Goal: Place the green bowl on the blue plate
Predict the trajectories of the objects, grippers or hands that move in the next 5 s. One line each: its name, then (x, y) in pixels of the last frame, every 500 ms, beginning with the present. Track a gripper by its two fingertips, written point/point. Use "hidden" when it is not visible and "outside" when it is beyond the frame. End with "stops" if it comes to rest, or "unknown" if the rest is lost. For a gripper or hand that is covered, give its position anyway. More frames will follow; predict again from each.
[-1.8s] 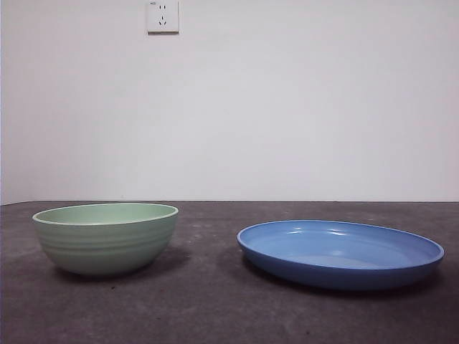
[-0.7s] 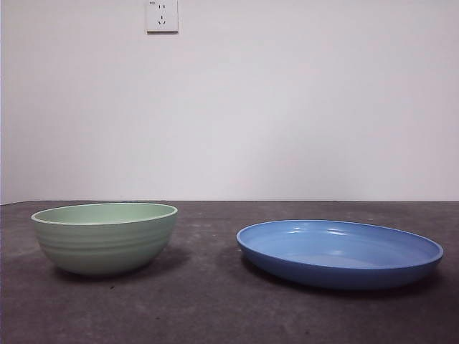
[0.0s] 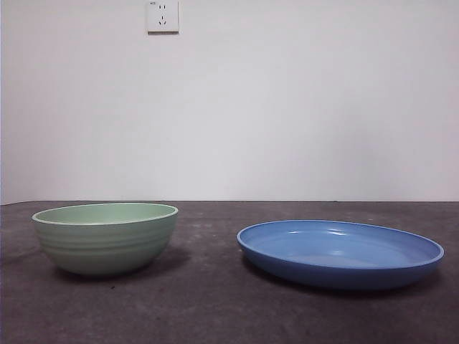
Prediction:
green bowl: (105, 238) (105, 238) (105, 238) (105, 238) (105, 238) (105, 238) (105, 238) (105, 238) (116, 234) (116, 215) (208, 174)
left gripper: outside outside (63, 6)/(69, 1) (55, 16)/(89, 0) (43, 32)/(101, 0) (25, 76)/(99, 34) (9, 164)/(93, 129) (28, 214)/(96, 197) (59, 213)/(72, 214) (58, 192)/(67, 193) (150, 151)/(158, 151)
right gripper: outside outside outside (425, 2)/(430, 8) (431, 11)/(436, 17) (436, 19)/(441, 24) stops

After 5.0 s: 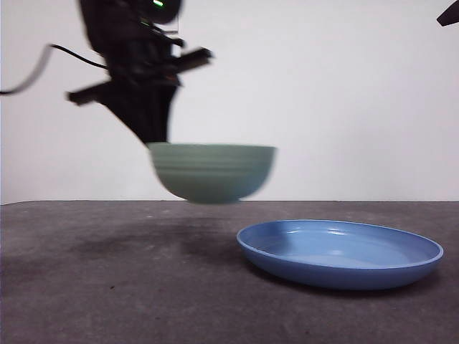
green bowl: (212, 172) (324, 195) (329, 215) (333, 230) stops
left gripper: (153, 150)/(162, 149) (262, 175)/(270, 175) (260, 197)/(280, 194) (254, 202)/(301, 197) (191, 87)/(260, 63) outside outside outside outside outside outside
right gripper: (437, 19)/(442, 25) (437, 19)/(442, 25) (437, 19)/(442, 25) (437, 19)/(442, 25) (437, 19)/(442, 25) (437, 19)/(442, 25) (436, 20)/(442, 26) (421, 37)/(453, 62) (417, 105)/(458, 140) (407, 204)/(454, 234) (408, 242)/(445, 262)

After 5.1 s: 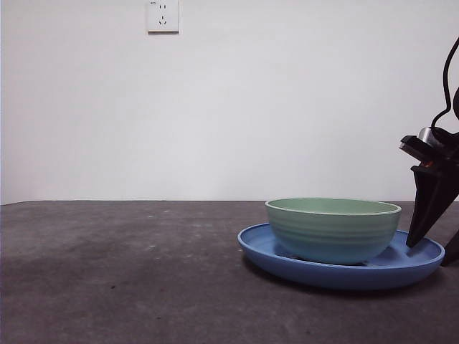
green bowl: (333, 230) (331, 230) (324, 219) (262, 190) (211, 207) (207, 224) stops
blue plate: (340, 254) (338, 255) (332, 243) (264, 212) (210, 231) (205, 249) stops
right gripper: (409, 247)/(443, 264) (410, 254)/(428, 260) (403, 245)/(416, 247) (337, 217)/(349, 219) (288, 231)/(299, 233) (273, 235)/(297, 249) (311, 160)/(342, 178) outside outside outside outside

